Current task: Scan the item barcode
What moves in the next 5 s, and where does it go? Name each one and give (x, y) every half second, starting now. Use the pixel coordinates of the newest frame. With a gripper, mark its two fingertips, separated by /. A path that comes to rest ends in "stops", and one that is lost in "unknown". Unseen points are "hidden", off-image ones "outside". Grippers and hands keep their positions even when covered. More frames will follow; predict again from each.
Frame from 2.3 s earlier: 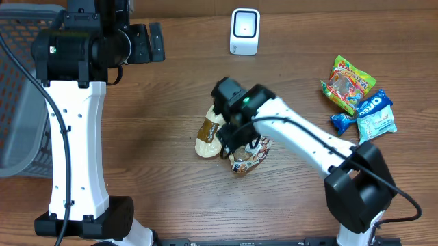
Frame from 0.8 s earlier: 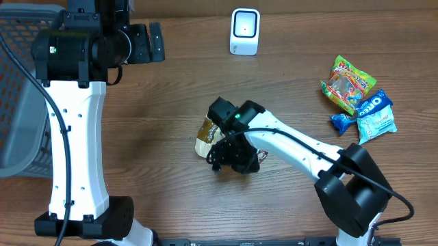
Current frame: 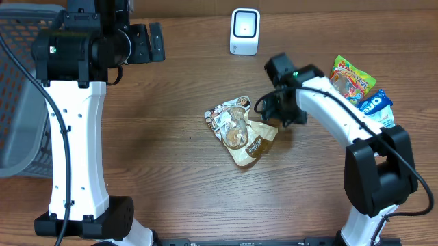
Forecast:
beige and brown snack pouch: (240, 131) (240, 131) (240, 132) (239, 124) (233, 106) (233, 94) (245, 81) (257, 55) (266, 16) (270, 13) (272, 15)
robot's right gripper: (268, 116)/(292, 119) (245, 117)/(268, 110) (239, 139)/(257, 130) (247, 140)/(247, 140) (241, 117)/(241, 117) (244, 99)/(244, 99) (249, 95)/(249, 95) (268, 69)/(268, 69) (274, 27)/(274, 27) (283, 16)/(283, 16) (280, 21)/(280, 21)

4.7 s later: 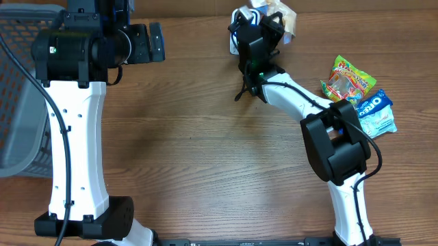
beige and brown snack pouch: (271, 15) (272, 15) (264, 24) (256, 33) (248, 42) (295, 34) (370, 49) (391, 71) (373, 94) stops
robot's right gripper: (281, 17)/(281, 17) (283, 18)/(283, 18) (282, 18)/(283, 18) (283, 17)/(283, 17) (259, 43)/(259, 43) (306, 34)/(306, 34) (393, 55)/(393, 55) (382, 88)/(385, 91) (370, 91)/(378, 100) (349, 76)/(387, 79) (355, 122)/(398, 118)

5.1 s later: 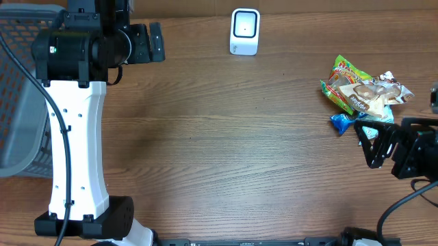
robot's left gripper: (117, 46)/(159, 42) (117, 46)/(159, 41) (117, 46)/(160, 42) (117, 46)/(160, 42) (117, 46)/(160, 42) (117, 46)/(160, 42) (124, 45)/(167, 43) (146, 48)/(194, 54) (98, 56)/(149, 59) (104, 116)/(149, 119) (116, 138)/(156, 140)
robot's right gripper: (358, 121)/(403, 118) (357, 88)/(408, 73) (331, 128)/(370, 121) (332, 136)/(368, 137) stops

